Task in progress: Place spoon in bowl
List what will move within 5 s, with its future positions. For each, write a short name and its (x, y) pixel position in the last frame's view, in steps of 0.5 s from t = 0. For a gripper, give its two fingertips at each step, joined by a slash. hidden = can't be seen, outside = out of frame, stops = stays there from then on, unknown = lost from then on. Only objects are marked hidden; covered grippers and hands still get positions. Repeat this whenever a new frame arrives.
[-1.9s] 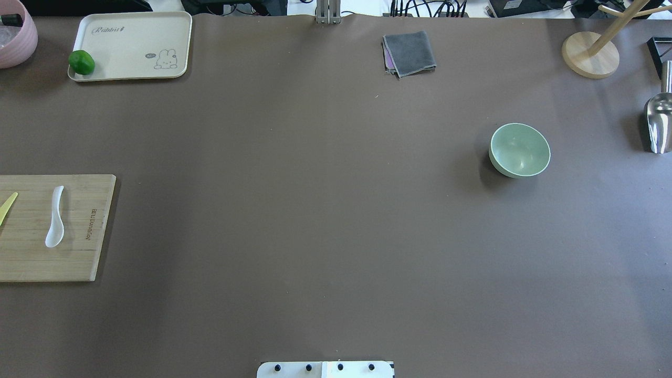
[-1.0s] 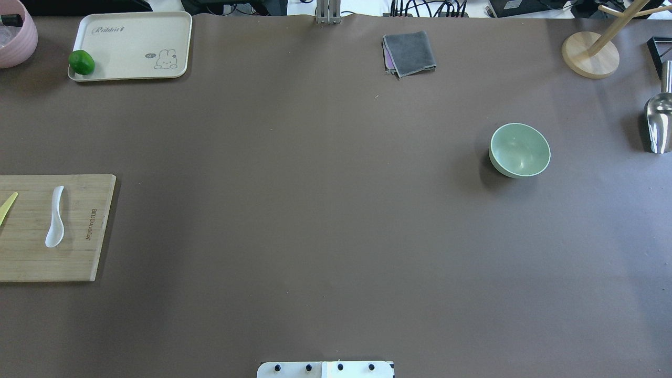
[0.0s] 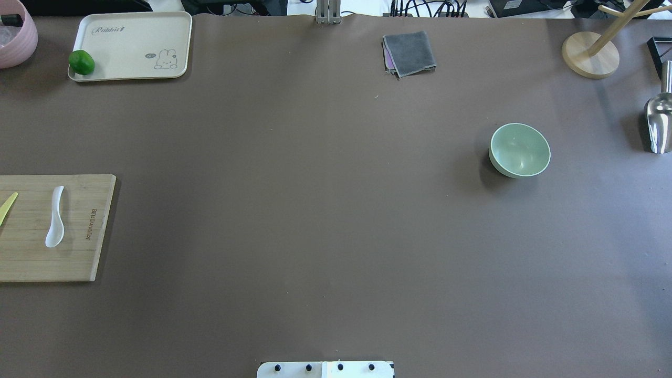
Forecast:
light green bowl: (520, 150) (520, 150) (520, 150) (520, 150) (520, 150) (518, 150) (494, 144) (423, 156) (369, 180) (341, 200) (338, 203)
robot's right gripper: outside outside (581, 144)/(619, 145) (528, 141)/(561, 148) (526, 149)/(552, 156) (526, 154)/(542, 158) (514, 150)/(515, 150) (453, 158)/(455, 158) (384, 199)/(386, 200) (360, 206)/(366, 209) (361, 176)/(396, 190)

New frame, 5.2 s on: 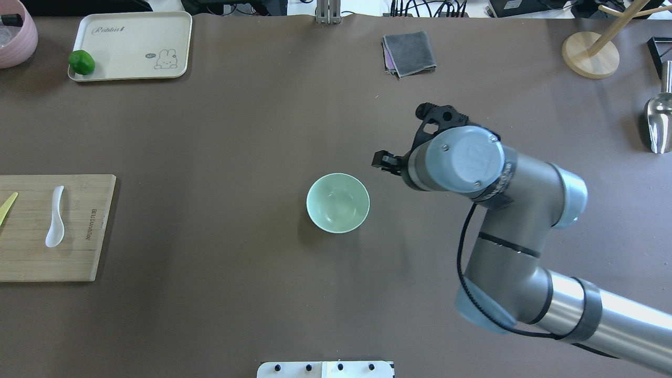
white soup spoon: (56, 218) (56, 218) (56, 218) (56, 218) (56, 218) (56, 218) (76, 210) (113, 195) (205, 198) (301, 207) (324, 200)
robot's left gripper: outside outside/(14, 190) (8, 196)/(45, 194) (37, 192)/(68, 191) (47, 193)/(72, 193) (53, 197)/(74, 197) (65, 196)/(71, 196) (101, 176)/(107, 176) (213, 177)/(219, 176) (301, 187)/(307, 185) (326, 178)/(332, 175)
robot's right gripper: (385, 167)/(424, 180) (487, 138)/(531, 140) (607, 132)/(650, 127) (640, 137)/outside (644, 137)/outside (645, 136)/outside (649, 136)/outside (657, 143)/outside outside outside outside

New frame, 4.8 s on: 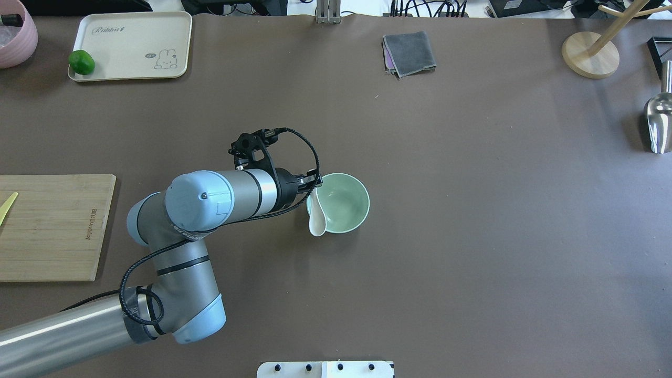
white soup spoon: (316, 205) (333, 194) stops
robot's left gripper: (314, 183)/(320, 181) (330, 173)/(336, 170) (311, 172)/(342, 160) (226, 169)/(264, 164) (54, 135)/(97, 145) outside outside outside outside outside outside

